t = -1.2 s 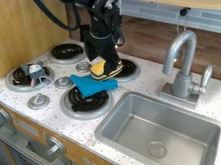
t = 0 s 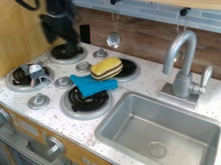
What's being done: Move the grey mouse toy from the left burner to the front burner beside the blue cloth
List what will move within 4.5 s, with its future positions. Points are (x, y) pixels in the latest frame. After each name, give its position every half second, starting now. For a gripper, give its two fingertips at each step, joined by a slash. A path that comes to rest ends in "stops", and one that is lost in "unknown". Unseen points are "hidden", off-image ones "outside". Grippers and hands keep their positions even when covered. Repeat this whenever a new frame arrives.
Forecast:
grey plush mouse toy: (36, 73) (36, 73) (35, 73) (35, 72) (34, 71) (35, 70) (36, 68) (38, 74) (42, 87) (64, 90)
black robot gripper: (50, 44)/(70, 56) (23, 46)/(42, 54) (20, 54)/(37, 61) (24, 64)/(37, 70) (27, 69)/(37, 74) (30, 69)/(36, 72) (32, 65)/(37, 69) (35, 71)/(40, 75) (39, 85)/(45, 90) (60, 88)/(65, 92)

